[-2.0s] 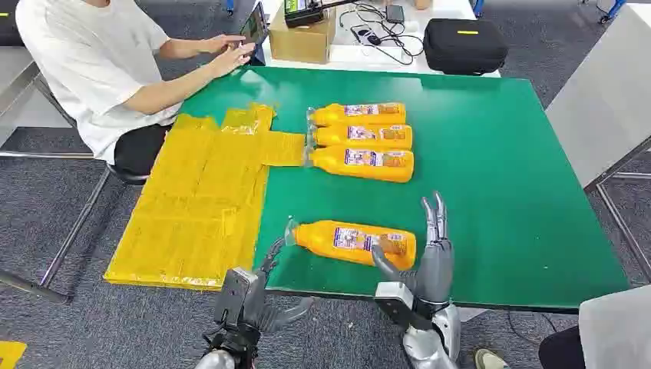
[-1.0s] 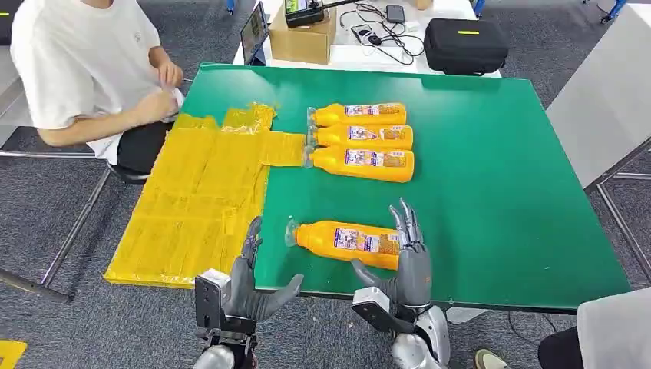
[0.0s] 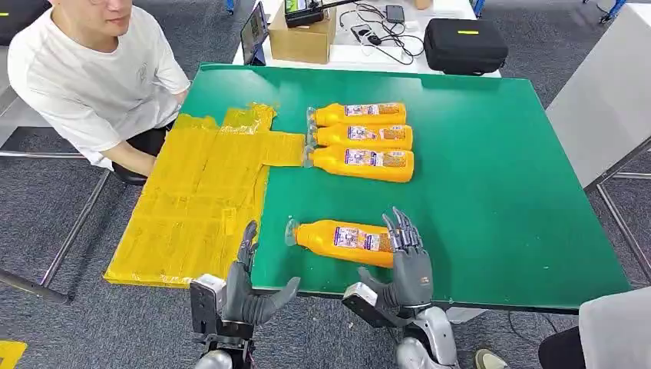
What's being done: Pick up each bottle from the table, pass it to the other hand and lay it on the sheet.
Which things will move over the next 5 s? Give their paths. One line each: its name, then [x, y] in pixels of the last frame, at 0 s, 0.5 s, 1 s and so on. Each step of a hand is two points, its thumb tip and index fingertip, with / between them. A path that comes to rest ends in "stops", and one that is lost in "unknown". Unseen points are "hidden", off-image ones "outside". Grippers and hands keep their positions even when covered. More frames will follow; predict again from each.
orange detergent bottle: [355, 243] [354, 241] [354, 238] [352, 230] [348, 226] [340, 227] [330, 229] [311, 236] [261, 267] [256, 258] [253, 255]
left robot hand: [297, 279]/[253, 222] [296, 280]/[253, 223] [297, 283]/[255, 225] [308, 291]/[271, 231] [313, 293]/[280, 232] [312, 292]/[279, 229] [308, 290]/[276, 226] [303, 287]/[271, 223] [296, 282]/[263, 221] [283, 273]/[267, 231] [280, 270]/[262, 232]
right robot hand: [361, 269]/[384, 214] [371, 268]/[390, 213] [377, 265]/[393, 210] [369, 253]/[388, 201] [364, 246]/[379, 201] [356, 253]/[369, 210] [345, 265]/[358, 221] [330, 280]/[340, 233] [296, 303]/[291, 252] [273, 316]/[286, 248] [279, 304]/[284, 246]
bystander's hand with red bracelet: outside outside [647, 111]/[638, 104] [646, 139]/[631, 120] [648, 131]/[640, 113] outside outside outside outside outside outside

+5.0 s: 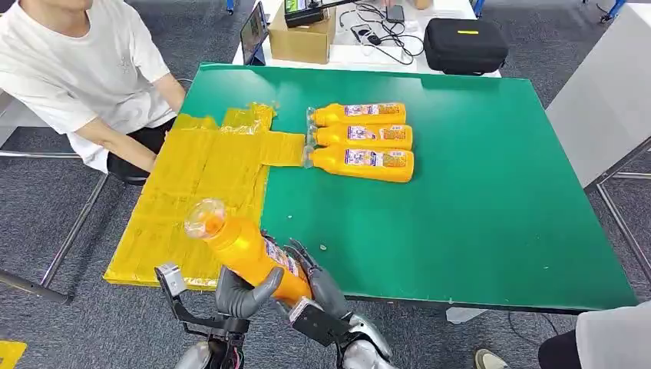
orange detergent bottle: [253, 255] [241, 236] [228, 216] [219, 202] [226, 208] stops
orange detergent bottle: [362, 163] [362, 163] [362, 163] [364, 175] [373, 234] [374, 236] [375, 237] [374, 230] [373, 221] [372, 212] [371, 205]
left robot hand: [280, 270]/[262, 232] [263, 248]/[248, 212] [247, 226]/[234, 192] [235, 211]/[225, 176] [242, 229]/[238, 176] [246, 197]/[223, 142] [250, 164]/[208, 108] [255, 171]/[210, 113] [260, 187]/[216, 128] [265, 203]/[223, 143] [279, 206]/[242, 154]
right robot hand: [279, 304]/[284, 246] [300, 294]/[304, 239] [321, 284]/[324, 233] [337, 276]/[339, 227] [336, 273]/[338, 227] [322, 287]/[328, 234] [308, 300]/[319, 240] [328, 284]/[341, 230] [356, 260]/[370, 215] [384, 236]/[399, 200] [377, 244]/[395, 207]
seated person's right hand: outside outside outside [357, 148]/[372, 170] [370, 201]/[384, 226] outside outside outside outside outside outside
bystander's hand with red bracelet: outside outside outside [584, 163]/[535, 182] [633, 113]/[611, 139] outside outside outside outside outside outside

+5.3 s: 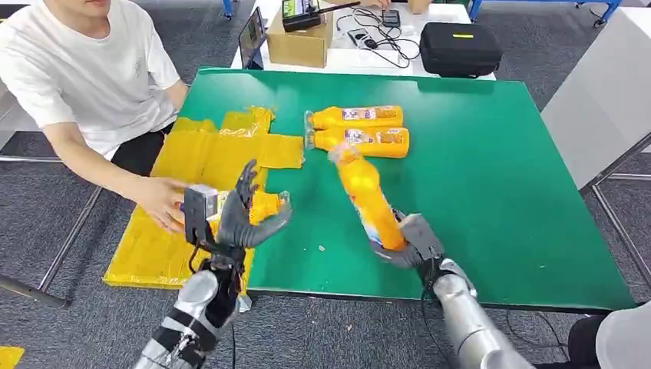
orange detergent bottle: [225, 209] [203, 149] [204, 134] stops
orange detergent bottle: [370, 201] [392, 175] [301, 210] [272, 233] [281, 233] [251, 207] [238, 190] [233, 182] [234, 193] [236, 203] [235, 206]
orange detergent bottle: [362, 141] [362, 141] [362, 141] [362, 141] [362, 141] [362, 141] [362, 141] [363, 147] [365, 181] [367, 215] [358, 239]
left robot hand: [288, 208]/[253, 161] [322, 272]/[301, 216] [326, 276]/[296, 208] [308, 256]/[272, 179] [308, 251]/[284, 199] [279, 216]/[237, 191] [257, 200]/[233, 171] [244, 191]/[242, 155] [255, 186]/[245, 154] [265, 182]/[249, 153] [244, 167]/[230, 140]
right robot hand: [372, 248]/[393, 212] [367, 219]/[397, 190] [309, 258]/[328, 203] [294, 283]/[302, 221] [292, 281]/[305, 215] [359, 252]/[401, 185] [382, 259]/[423, 178] [387, 272]/[419, 179] [382, 268]/[410, 180] [378, 265]/[400, 180] [355, 263]/[374, 191]
seated person's right hand: [188, 186]/[193, 204] [174, 133]/[175, 148] [147, 111]/[153, 121] [114, 93]/[124, 91] [105, 99]/[114, 96] [111, 108]/[119, 104] [108, 99]/[120, 98] [123, 96]/[139, 101] [223, 138]/[238, 150] [323, 181]/[337, 199] [351, 181]/[366, 200]
seated person's left hand: outside outside outside [143, 118]/[148, 126] [127, 117]/[130, 129] [127, 132]/[130, 142] [142, 127]/[147, 135] [156, 119]/[163, 124] outside outside outside

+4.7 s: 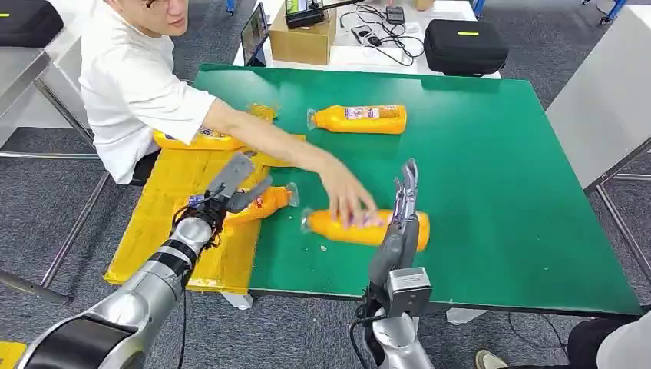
orange detergent bottle: [236, 207] [235, 206] [228, 203] [217, 189] [206, 172] [197, 159] stops
orange detergent bottle: [368, 228] [351, 245] [349, 252] [345, 247] [339, 239] [333, 233] [326, 236] [373, 187] [398, 180] [329, 207] [301, 243]
left robot hand: [270, 180]/[250, 153] [226, 158]/[216, 131] [205, 182]/[166, 140] [215, 187]/[168, 137] [231, 184]/[182, 129] [245, 186]/[196, 127] [251, 203]/[205, 149] [249, 249]/[210, 216] [248, 250]/[212, 223] [300, 287]/[264, 223] [318, 311]/[275, 255]
right robot hand: [376, 263]/[397, 180] [341, 263]/[359, 198] [362, 278]/[384, 224] [366, 273]/[385, 223] [362, 261]/[376, 215] [359, 253]/[368, 210] [361, 257]/[361, 216] [381, 227]/[413, 187] [398, 222]/[439, 183] [344, 251]/[377, 194] [309, 281]/[329, 222]
seated person's right hand: [363, 198]/[376, 219] [344, 171]/[359, 188] [220, 186]/[221, 202] outside outside outside outside outside outside outside outside
seated person's left hand: outside outside [173, 110]/[179, 113] [156, 121]/[157, 127] [135, 135]/[130, 143] [119, 147]/[109, 157] [121, 149]/[113, 159] stops

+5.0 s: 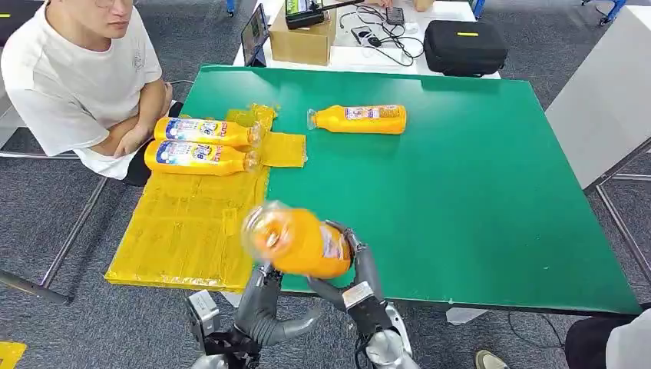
orange detergent bottle: [301, 243] [313, 236] [294, 248] [272, 267] [249, 264] [243, 246] [242, 209] [241, 193] [236, 197] [236, 203] [239, 205]
orange detergent bottle: [359, 118] [359, 118] [359, 118] [359, 118] [359, 118] [359, 118] [359, 118] [359, 118] [361, 119] [377, 178] [375, 230]
left robot hand: [318, 311]/[275, 255] [309, 321]/[283, 241] [310, 303]/[267, 248] [309, 297]/[276, 221] [293, 281]/[265, 217] [282, 264]/[250, 225] [274, 227]/[220, 206] [253, 207]/[231, 176] [244, 210]/[236, 175] [245, 221]/[237, 178] [254, 204]/[242, 167]
right robot hand: [309, 281]/[329, 222] [309, 273]/[341, 231] [301, 284]/[317, 229] [305, 301]/[300, 238] [288, 304]/[284, 239] [275, 303]/[279, 231] [287, 306]/[277, 234] [272, 307]/[266, 241] [269, 310]/[258, 244] [268, 314]/[253, 247] [264, 317]/[252, 251]
seated person's right hand: outside outside outside outside outside outside outside [203, 44]/[210, 55] [289, 79]/[302, 89] [361, 155]/[375, 170] [367, 169]/[378, 188]
seated person's left hand: [121, 146]/[114, 156] [121, 146]/[114, 156] [121, 146]/[114, 156] [121, 146]/[114, 156] [121, 146]/[114, 156] [121, 146]/[114, 156] [122, 145]/[116, 156] [131, 142]/[132, 154] outside outside outside
bystander's hand with red bracelet: outside outside outside outside outside outside outside [636, 234]/[575, 248] [642, 235]/[576, 255] [643, 227]/[604, 257] outside

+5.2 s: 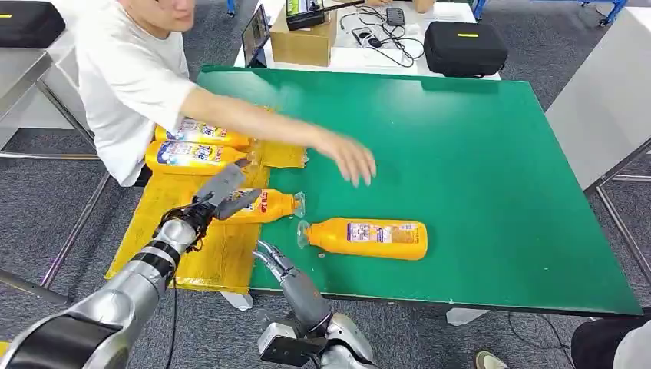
orange detergent bottle: [240, 206] [239, 206] [223, 199] [187, 184] stops
orange detergent bottle: [366, 239] [366, 239] [366, 238] [368, 235] [375, 231] [375, 229] [377, 218] [370, 201] [359, 184] [368, 176] [276, 235]
left robot hand: [259, 191]/[245, 160] [252, 165]/[220, 114] [240, 230]/[196, 177] [245, 249]/[201, 189] [251, 248]/[207, 185] [253, 246]/[209, 182] [260, 240]/[218, 176] [270, 234]/[234, 175] [281, 240]/[251, 189] [311, 278]/[288, 212] [310, 276]/[286, 207]
right robot hand: [262, 317]/[253, 252] [256, 326]/[256, 250] [317, 292]/[336, 227] [355, 276]/[374, 222] [371, 259]/[392, 206] [380, 250]/[399, 199] [387, 238]/[403, 197] [380, 231]/[395, 197] [359, 230]/[383, 192] [354, 225]/[390, 191] [295, 282]/[302, 225]
seated person's right hand: [364, 155]/[374, 175] [201, 100]/[209, 114] [176, 181]/[176, 196] [140, 151]/[148, 166] [135, 96]/[147, 101] [146, 117]/[155, 120] [156, 135]/[162, 145] [157, 132]/[163, 143] outside outside outside
bystander's hand with red bracelet: outside outside outside outside outside outside [642, 151]/[625, 126] [639, 163]/[622, 142] outside outside outside

